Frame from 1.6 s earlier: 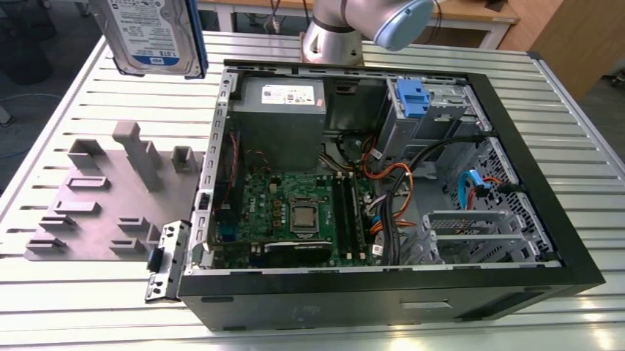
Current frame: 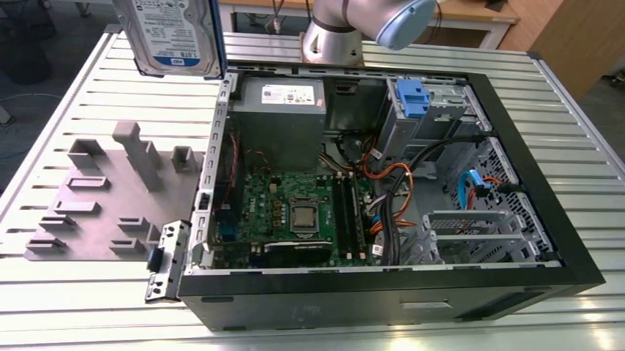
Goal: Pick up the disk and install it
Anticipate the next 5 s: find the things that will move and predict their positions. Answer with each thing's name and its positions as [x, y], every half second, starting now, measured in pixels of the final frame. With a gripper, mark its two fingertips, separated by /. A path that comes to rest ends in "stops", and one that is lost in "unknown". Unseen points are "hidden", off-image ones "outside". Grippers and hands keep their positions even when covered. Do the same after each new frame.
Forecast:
hard disk in blue caddy: [169, 24] [176, 24] [183, 24] [192, 24] [201, 24] [210, 24] [217, 24] [225, 24] [233, 25] [240, 25] [247, 25]

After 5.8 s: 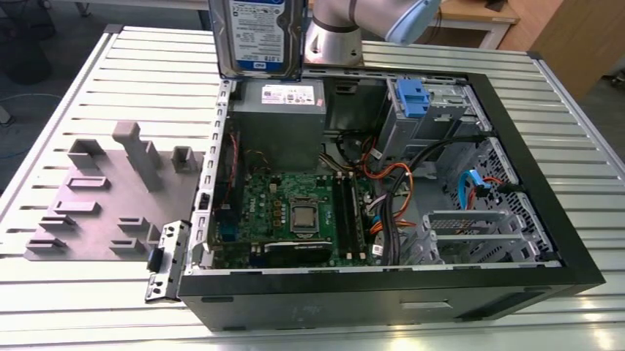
hard disk in blue caddy: [258, 25] [265, 26] [272, 26] [279, 26] [286, 26] [296, 27] [307, 27] [320, 28] [332, 29] [343, 29] [349, 29]

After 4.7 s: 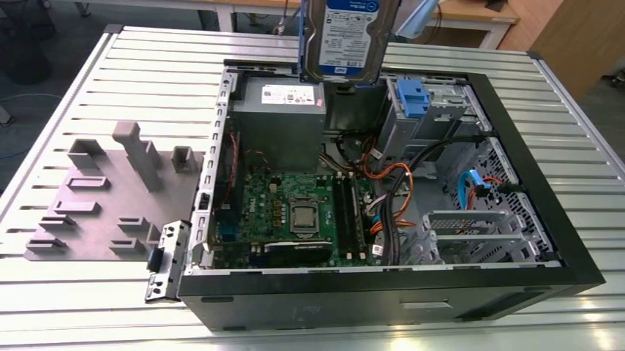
hard disk in blue caddy: [348, 29] [350, 29] [350, 29] [350, 31] [351, 33] [352, 37] [353, 42] [354, 47] [355, 51] [356, 55] [358, 60]
gripper: outside outside outside outside/[354, 0] outside/[355, 3] outside/[356, 7] [355, 0]/[358, 12] [357, 5]/[359, 18] [358, 9]/[361, 23] [359, 14]/[362, 27] [361, 18]/[363, 32]

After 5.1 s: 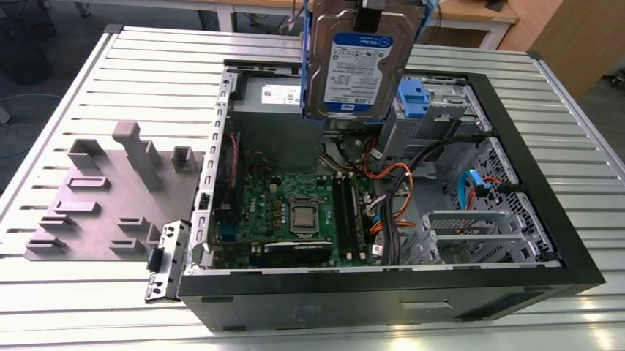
hard disk in blue caddy: [358, 60] [360, 65] [361, 69] [362, 71] [362, 73] [363, 74] [363, 75] [364, 77] [364, 79] stops
gripper: [361, 19]/[364, 33] [362, 24]/[365, 39] [364, 28]/[367, 43] [364, 30]/[367, 46] [365, 32]/[368, 47] [365, 33]/[368, 49] [365, 35]/[369, 51] [366, 37]/[369, 53] [366, 38]/[370, 54] stops

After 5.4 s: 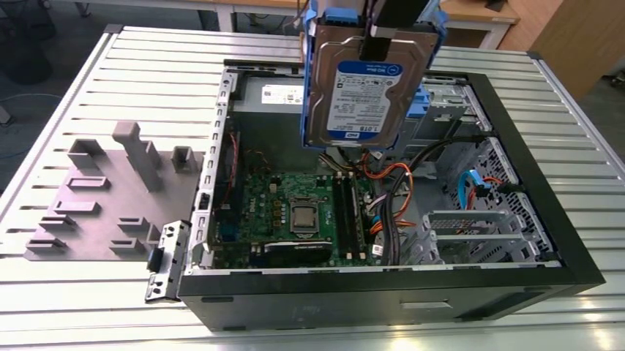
hard disk in blue caddy: [366, 84] [367, 88] [368, 91] [369, 95] [370, 99] [371, 103] [373, 107] [373, 108] [373, 109] stops
gripper: [368, 44]/[371, 60] [369, 47]/[372, 64] [370, 50]/[374, 68] [371, 54]/[375, 72] [372, 58]/[376, 77] [373, 63]/[377, 81] [374, 65]/[378, 84] stops

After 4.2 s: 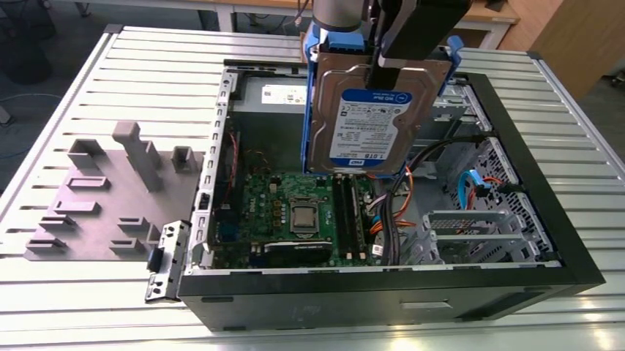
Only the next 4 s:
hard disk in blue caddy: [373, 109] [374, 112] [374, 114] [375, 117] [376, 119] [376, 121] stops
gripper: [374, 68]/[379, 87] [374, 70]/[378, 89] [374, 70]/[378, 89] [375, 74]/[379, 93] [376, 79]/[381, 99] [377, 81]/[381, 101] [377, 81]/[381, 101] [377, 83]/[382, 103] [378, 85]/[383, 106]

